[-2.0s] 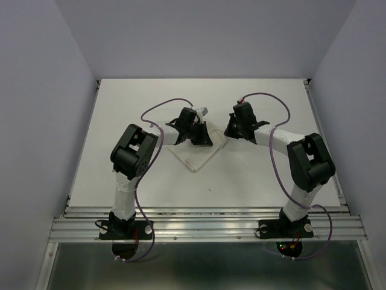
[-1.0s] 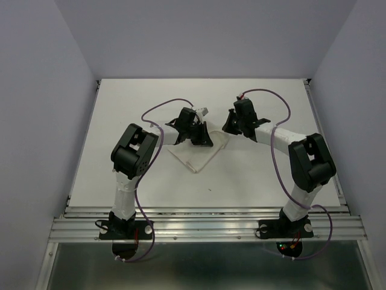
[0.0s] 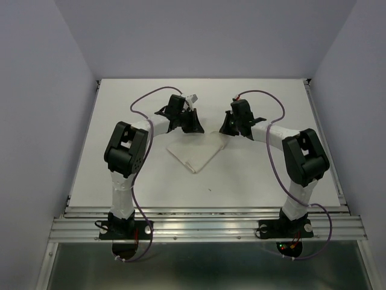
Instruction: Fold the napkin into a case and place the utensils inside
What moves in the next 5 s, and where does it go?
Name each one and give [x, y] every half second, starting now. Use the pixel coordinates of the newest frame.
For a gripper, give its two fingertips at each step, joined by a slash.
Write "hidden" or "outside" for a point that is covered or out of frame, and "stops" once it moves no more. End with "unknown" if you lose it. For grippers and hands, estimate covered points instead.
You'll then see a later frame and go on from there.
robot's left gripper: [204, 132]/[204, 132] [206, 129]/[206, 129] [205, 134]/[205, 134] [206, 135]/[206, 135] [208, 137]/[208, 137] [205, 142]/[205, 142] [202, 118]/[206, 119] [199, 128]/[203, 129] [200, 129]/[204, 130] [204, 131]/[204, 131] [208, 129]/[208, 129]

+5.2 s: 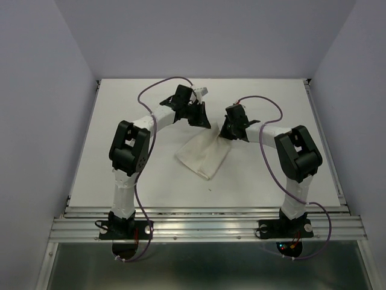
robot's left gripper: [210, 127]/[210, 127] [220, 131]/[220, 131] [220, 133]/[220, 133] [218, 137]/[218, 137] [216, 141]/[216, 141] [215, 137]/[215, 137] [215, 135]/[215, 135] [214, 135]/[214, 135] [216, 135]/[216, 135] [218, 140]/[218, 140] [219, 142]/[219, 142]
robot's right gripper: [221, 135]/[221, 135] [220, 135]/[220, 135] [219, 135]/[219, 135] [218, 134]/[218, 134] [217, 136]/[217, 136] [230, 132]/[230, 132] [229, 126]/[230, 126] [226, 125]/[226, 125] [227, 135]/[228, 135] [231, 139]/[231, 140] [232, 134]/[232, 134]

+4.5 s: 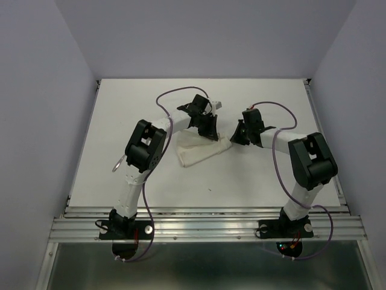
robot's right gripper: [231, 139]/[231, 140] [232, 134]/[232, 134] [228, 146]/[228, 146] [226, 147]/[226, 147] [225, 146]/[225, 146] [224, 146]/[224, 146] [224, 145]/[224, 145] [228, 138]/[228, 138] [221, 133]/[221, 133] [219, 135]/[219, 135] [220, 132]/[220, 132]

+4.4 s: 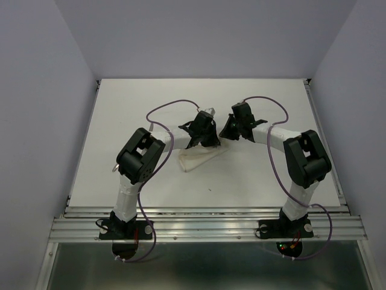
robot's left gripper: [220, 144]/[220, 144] [220, 144]/[220, 144] [220, 144]/[220, 144] [220, 144]/[220, 144] [217, 145]/[218, 145] [211, 142]/[211, 142] [194, 150]/[194, 150] [194, 163]/[194, 163] [191, 162]/[191, 162] [186, 164]/[186, 164] [183, 165]/[183, 165]
robot's right gripper: [219, 135]/[219, 135] [220, 133]/[220, 133] [217, 133]/[217, 133] [220, 138]/[220, 138] [223, 141]/[223, 141] [223, 141]/[223, 141] [223, 141]/[223, 141] [223, 141]/[223, 141] [224, 139]/[224, 139] [223, 136]/[223, 136] [220, 147]/[221, 147]

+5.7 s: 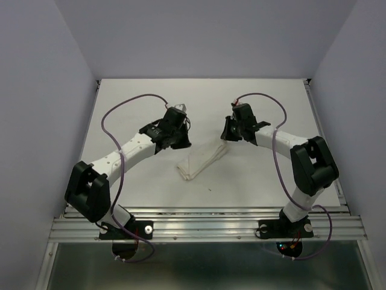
white cloth napkin: [202, 159] [202, 159] [202, 159] [202, 159] [200, 160] [196, 163] stops
robot's left gripper: [190, 146]/[190, 146] [217, 132]/[221, 134] [222, 136]/[230, 139] [222, 145]/[227, 147] [224, 146]/[224, 146] [216, 146]/[216, 146] stops
robot's right gripper: [221, 137]/[222, 137] [249, 142]/[251, 143] [249, 146]/[251, 147] [248, 145]/[250, 147] [241, 145]/[243, 146] [225, 151]/[228, 152] [216, 152]/[222, 155] [215, 152]/[219, 155] [218, 150]/[218, 150] [219, 148]/[219, 148] [219, 146]/[219, 146]

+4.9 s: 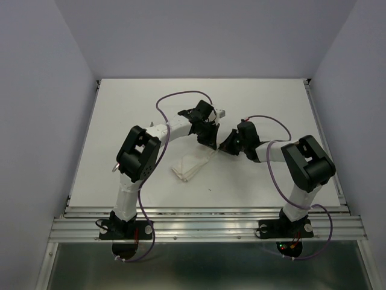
robot's left gripper: [216, 149]/[216, 149] [215, 147]/[215, 147] [213, 146]/[213, 146] [213, 143]/[213, 143] [212, 143]/[212, 143] [211, 142]/[211, 142] [211, 142]/[211, 142] [208, 147]/[208, 147] [204, 150]/[204, 150] [201, 152]/[201, 152] [200, 152]/[200, 152]
robot's right gripper: [219, 146]/[219, 146] [220, 143]/[224, 144] [213, 145]/[216, 145] [212, 146]/[215, 146] [210, 148]/[213, 147] [208, 148]/[211, 147] [212, 147]/[212, 147] [211, 146]/[211, 146] [209, 146]/[209, 146] [208, 145]/[208, 145] [207, 144]/[207, 144]

